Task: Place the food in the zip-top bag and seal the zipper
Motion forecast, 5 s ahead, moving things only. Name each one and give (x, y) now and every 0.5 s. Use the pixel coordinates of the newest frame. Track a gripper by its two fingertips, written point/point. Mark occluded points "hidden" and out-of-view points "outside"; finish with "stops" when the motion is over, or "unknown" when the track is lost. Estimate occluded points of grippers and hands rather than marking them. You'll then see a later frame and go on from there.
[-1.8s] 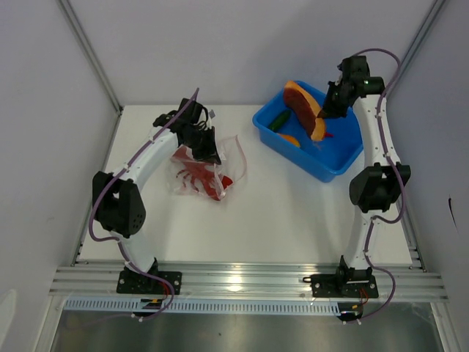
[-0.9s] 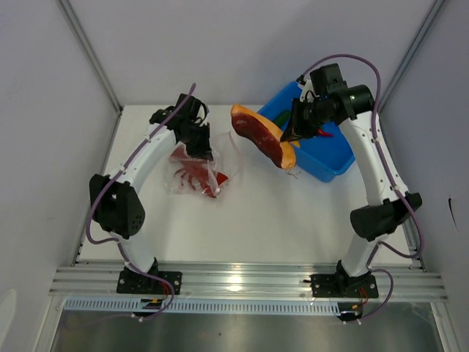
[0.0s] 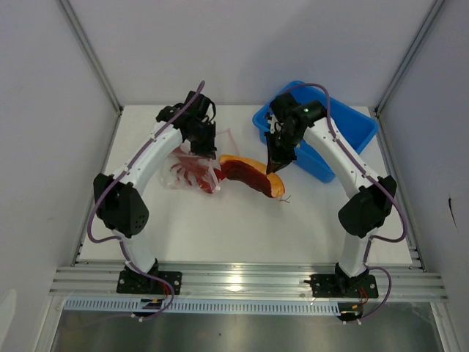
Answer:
clear zip-top bag: (196, 164) (199, 167) (208, 174) (215, 180) (218, 180) (216, 179) (209, 180) (203, 180) (200, 180) stops
red toy lobster: (196, 170) (199, 174) (205, 180) (212, 192) (217, 194) (216, 195) (208, 196) (203, 194) (198, 194) stops
toy meat slab with orange rind: (252, 175) (244, 164) (235, 169) (218, 175) (214, 180) (210, 182) (201, 182) (195, 180) stops
yellow-orange toy mango: (289, 142) (289, 142) hidden hidden hidden (289, 142) (287, 142) (284, 141) (290, 131) (295, 127) (293, 129)
robot's left gripper: (215, 157)/(215, 157) (219, 159)/(219, 159) (230, 160)/(230, 160) (237, 167)/(237, 167) (244, 161)/(244, 161) (233, 160)/(233, 160) (227, 165)/(227, 165) (213, 166)/(213, 166) (210, 172)/(210, 172) stops
robot's right gripper: (269, 173)/(269, 173) (260, 162)/(260, 162) (248, 166)/(248, 166) (237, 165)/(244, 166) (244, 140)/(267, 146) (296, 102)/(314, 115) (290, 137)/(310, 145) (280, 152)/(298, 155) (289, 139)/(299, 143) (288, 133)/(306, 141) (285, 127)/(304, 133)

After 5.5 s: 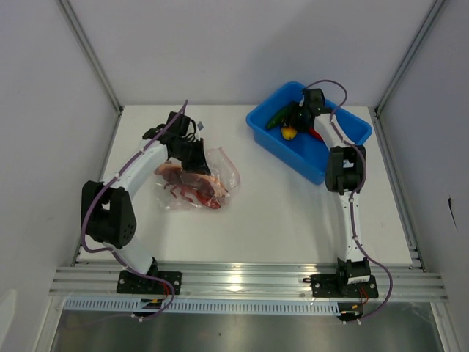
red toy lobster: (194, 193) (193, 194) (192, 196) (191, 197) (192, 196) (198, 197) (199, 197) (200, 196) (202, 196) stops
toy meat slab with orange rind: (191, 180) (190, 180) (188, 183) (187, 184) (188, 183) (194, 184) (194, 185) (196, 185) stops
yellow-orange toy mango: (289, 130) (294, 123) (277, 119) (250, 152) (229, 171) (221, 171) (195, 183) (184, 184) (186, 184) stops
robot's right gripper: (282, 127)/(294, 131) (287, 119)/(299, 124) (268, 118)/(283, 118) (237, 164)/(249, 161) (220, 173)/(231, 170) (212, 172)/(225, 170) (214, 166)/(234, 162) (281, 109)/(302, 119) (274, 118)/(290, 129) (271, 116)/(283, 127) (273, 116)/(281, 125)

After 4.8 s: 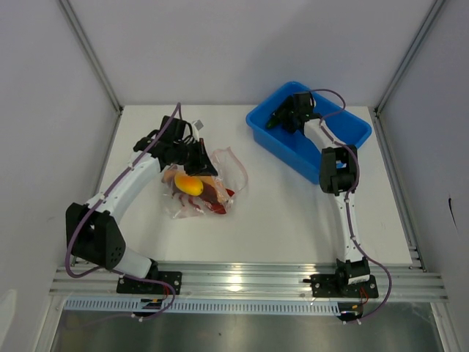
green toy cucumber: (279, 117) (280, 117) (282, 115) (291, 104) (277, 119) (243, 179) (244, 193) (235, 183) (222, 178) (219, 181) (220, 182)
robot's left gripper: (217, 174)/(217, 174) (216, 174)/(216, 174) (216, 175)/(216, 175) (216, 175)/(216, 175) (216, 179)/(216, 179) (215, 180)/(215, 180) (216, 175)/(216, 175) (214, 174)/(214, 174) (213, 176)/(213, 176) (213, 176)/(213, 176) (207, 170)/(207, 170)
robot's right gripper: (272, 116)/(282, 126) (274, 118)/(279, 124) (276, 118)/(281, 124) (284, 106)/(289, 113) (278, 118)/(285, 123) (244, 182)/(250, 184) (245, 197)/(251, 198) (235, 188)/(242, 189) (220, 180)/(227, 181) (219, 172)/(236, 175) (258, 126)/(278, 134)

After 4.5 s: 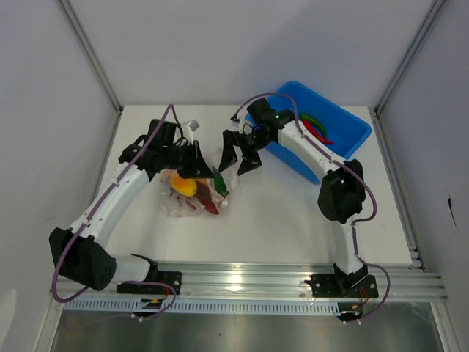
green toy cucumber: (219, 181) (220, 182) (221, 183) (223, 185) (224, 189) (224, 189) (223, 191) (223, 190) (226, 187) (225, 182) (222, 182)
red chili pepper: (314, 133) (314, 133) (314, 133) (314, 133) (314, 133) (310, 138) (306, 139) (306, 122) (281, 118) (259, 175) (252, 192)
robot's left gripper: (213, 176)/(213, 176) (207, 168)/(207, 168) (212, 171)/(212, 171) (213, 178)/(213, 178) (213, 181)/(213, 181) (213, 181)/(213, 181) (212, 184)/(212, 184) (212, 183)/(212, 183) (215, 179)/(215, 179) (217, 171)/(217, 171) (217, 172)/(217, 172)
robot's right gripper: (220, 170)/(238, 173) (262, 126)/(282, 135) (299, 132)/(322, 139) (303, 134)/(325, 134) (301, 133)/(322, 131) (301, 137)/(312, 137) (302, 139)/(305, 139) (303, 123)/(306, 124) (267, 123)/(271, 123) (254, 183)/(257, 184) (247, 196)/(250, 197)

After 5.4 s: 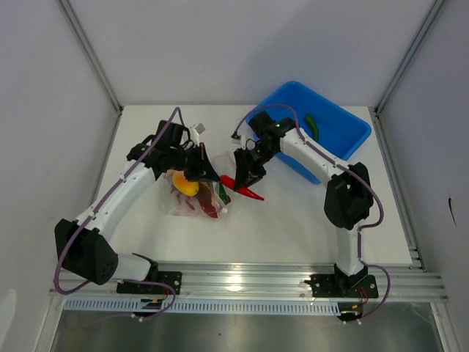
clear zip-top bag: (200, 187) (205, 189) (206, 188) (207, 187) (209, 187) stops
red toy lobster: (199, 201) (206, 201) (208, 201) stops
yellow-orange toy mango: (185, 183) (190, 186) (190, 186) (190, 186) (191, 186) (193, 185) stops
green toy cucumber: (221, 189) (210, 189) (212, 190) (212, 189) (213, 190) (216, 190) stops
red chili pepper: (240, 189) (232, 189) (231, 178) (232, 179) (234, 181) (238, 184) (241, 188) stops
green chili pepper: (313, 130) (313, 130) (313, 130) (313, 130) (313, 130) (313, 130) (313, 130) (311, 128) (303, 120) (283, 122) (269, 164)
robot's right gripper: (236, 191)/(239, 191) (224, 189)/(226, 189) (216, 176)/(234, 174) (254, 128)/(274, 132) (296, 126)/(315, 135) (306, 135)/(325, 140) (311, 138)/(323, 140) (313, 139)/(314, 139) (310, 130)/(311, 130) (284, 141)/(285, 142) (274, 190)/(276, 189)

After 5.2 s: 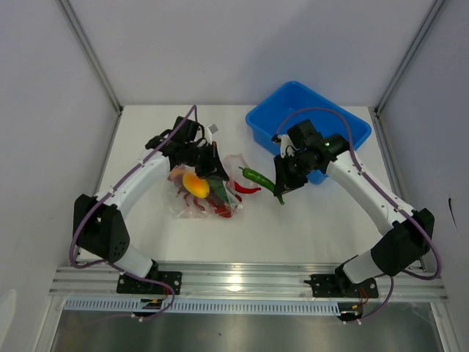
clear zip-top bag: (213, 188) (213, 188) (211, 188) (211, 188) (211, 188) (210, 188) (218, 183) (236, 170) (232, 170) (230, 171) (225, 168)
red toy lobster: (210, 203) (210, 203) (209, 203) (208, 203) (207, 203) (207, 202) (222, 199) (249, 190) (245, 188) (241, 188) (233, 184)
toy meat slab with orange rind: (202, 187) (202, 187) (200, 188) (199, 188) (199, 188) (199, 188) (212, 186) (239, 183) (235, 186) (233, 184) (228, 178)
yellow-orange toy mango: (196, 185) (196, 185) (194, 186) (193, 186) (192, 185) (192, 185) (202, 183) (221, 180) (217, 189) (215, 189) (208, 185)
green toy cucumber: (218, 191) (218, 191) (215, 190) (214, 190) (213, 189) (213, 188) (220, 184) (231, 175) (220, 179) (218, 176) (214, 169)
red chili pepper: (241, 188) (241, 188) (239, 187) (238, 187) (237, 187) (237, 186) (239, 181) (243, 174) (235, 169) (236, 167) (235, 160)
green chili pepper: (263, 183) (253, 178) (234, 187) (231, 191) (230, 191) (230, 190) (234, 182) (238, 168) (227, 174) (227, 171) (224, 164)
robot's left gripper: (228, 179)/(228, 179) (228, 180)/(228, 180) (226, 179)/(226, 179) (226, 179)/(226, 179) (226, 178)/(226, 178) (226, 178)/(226, 178) (225, 172)/(225, 172) (226, 166)/(226, 166) (227, 165)/(227, 165) (227, 150)/(227, 150) (226, 147)/(226, 147)
robot's right gripper: (276, 194)/(278, 193) (268, 189)/(270, 189) (237, 185)/(255, 178) (252, 164)/(270, 168) (248, 176)/(260, 176) (246, 180)/(250, 180) (247, 170)/(247, 170) (246, 169)/(246, 169) (240, 152)/(240, 152) (237, 149)/(237, 149) (232, 142)/(244, 142)

